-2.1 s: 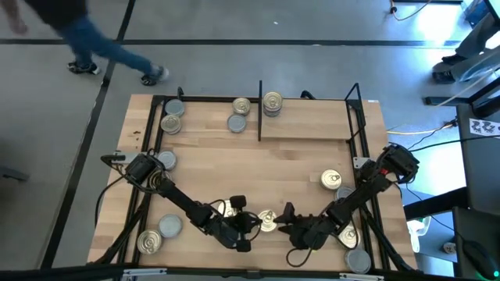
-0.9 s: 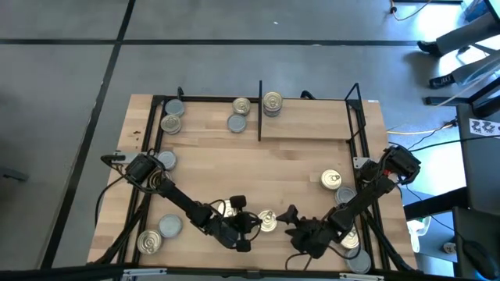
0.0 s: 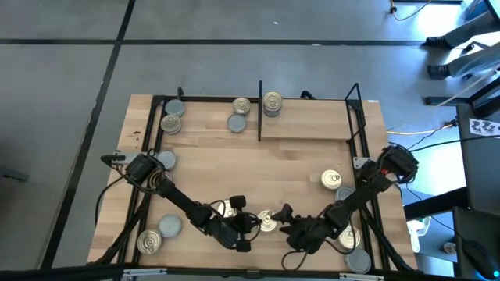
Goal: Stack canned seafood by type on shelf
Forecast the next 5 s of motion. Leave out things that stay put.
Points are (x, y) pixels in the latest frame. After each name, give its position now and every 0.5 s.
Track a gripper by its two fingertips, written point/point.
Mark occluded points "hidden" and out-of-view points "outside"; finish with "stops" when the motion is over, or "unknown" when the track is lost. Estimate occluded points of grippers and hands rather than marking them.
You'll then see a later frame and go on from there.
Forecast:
gold pull-tab can: (267, 221) (267, 221) (267, 221) (267, 221) (270, 205) (278, 166) (277, 144) (274, 129) stops
robot's left gripper: (259, 220)/(259, 221) (259, 221)/(259, 221) (259, 221)/(259, 221) (259, 219)/(259, 219) (254, 218)/(254, 218) (250, 215)/(251, 215) stops
robot's right gripper: (279, 228)/(270, 217) (275, 223)/(267, 214) (272, 223)/(263, 214) (269, 225)/(264, 218) (271, 216)/(269, 207) (280, 170)/(281, 160) (282, 138)/(284, 129) (275, 133)/(277, 124) (273, 132)/(274, 122) stops

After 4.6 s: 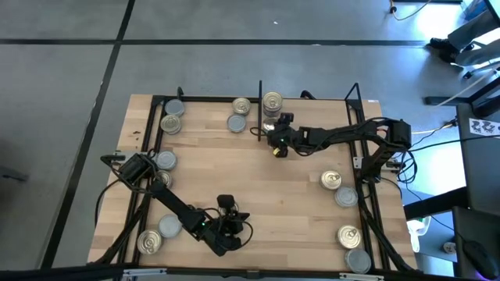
gold pull-tab can: (227, 209) (227, 209) (228, 209) (228, 210) (228, 210) (241, 211) (252, 207) (259, 210) (265, 212) stops
robot's left gripper: (249, 214)/(249, 214) (249, 213)/(249, 214) (250, 213)/(250, 214) (238, 213)/(238, 213) (230, 210)/(230, 210) (243, 213)/(243, 213) (255, 208)/(255, 208) (266, 216)/(266, 216) (249, 216)/(249, 216) stops
robot's right gripper: (272, 137)/(274, 123) (273, 137)/(276, 123) (277, 146)/(280, 131) (281, 194)/(281, 177) (276, 217)/(276, 200) (277, 220)/(276, 203) (277, 220)/(276, 203) (276, 219)/(276, 203) (273, 218)/(273, 204) stops

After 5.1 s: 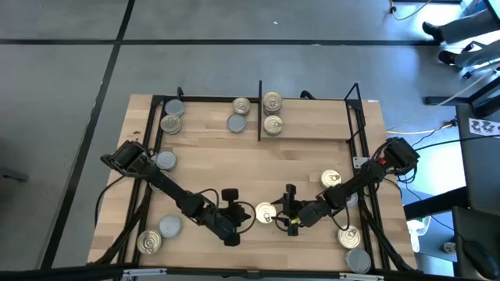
robot's left gripper: (250, 216)/(250, 216) (251, 211)/(252, 217) (252, 207)/(251, 221) (256, 209)/(253, 221) (261, 208)/(255, 216) (263, 209)/(256, 216) (261, 214)/(255, 219) (262, 207)/(258, 218) (264, 209)/(259, 220) (265, 207)/(258, 224) (262, 210)/(260, 231)

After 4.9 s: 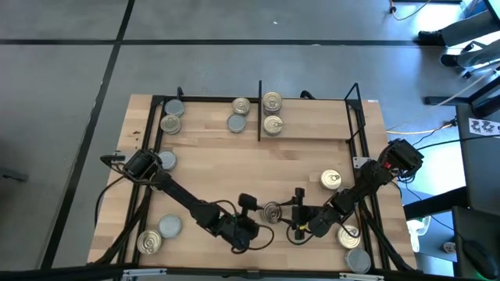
gold pull-tab can: (271, 212) (272, 212) (272, 212) (272, 212) (272, 212) (273, 208) (278, 185) (284, 155) (286, 134) (282, 119) (277, 119)
robot's left gripper: (263, 208)/(259, 228) (266, 210)/(262, 230) (268, 209)/(257, 219) (273, 203)/(262, 214) (274, 208)/(266, 217) (273, 207)/(271, 215) (278, 183)/(279, 193) (283, 154)/(284, 164) (285, 129)/(288, 138) (280, 114)/(282, 123) (276, 117)/(278, 126)
robot's right gripper: (280, 218)/(280, 206) (280, 218)/(280, 206) (280, 218)/(280, 206) (280, 218)/(280, 206) (280, 218)/(280, 206) (289, 223)/(288, 210) (302, 234)/(300, 220) (299, 232)/(298, 218) (299, 230)/(298, 217) stops

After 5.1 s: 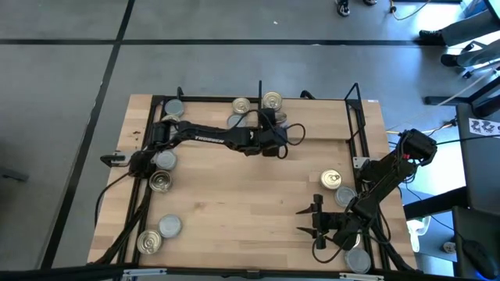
robot's left gripper: (276, 118)/(277, 127) (278, 119)/(277, 128) (276, 116)/(274, 124) (274, 114)/(272, 124) (276, 117)/(274, 129) (276, 118)/(275, 130) (277, 120)/(276, 132) (276, 121)/(276, 133) (263, 149)/(266, 164) (227, 170)/(233, 185) (204, 208)/(209, 221)

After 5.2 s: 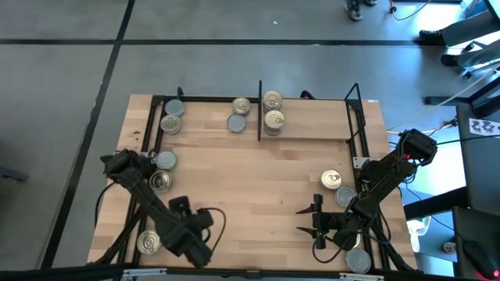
robot's left gripper: (188, 219)/(193, 230) (166, 230)/(168, 234) (172, 228)/(172, 228) (190, 222)/(190, 222) (218, 216)/(218, 216) (241, 211)/(241, 211) (257, 218)/(257, 218) (240, 226)/(240, 226) (237, 224)/(237, 224) stops
robot's right gripper: (297, 228)/(296, 214) (297, 229)/(296, 215) (297, 228)/(296, 215) (297, 228)/(296, 215) (297, 228)/(296, 215) (297, 228)/(296, 215) (297, 228)/(296, 215) (289, 227)/(288, 214) (266, 220)/(265, 207) (258, 222)/(257, 209) (263, 222)/(262, 209)

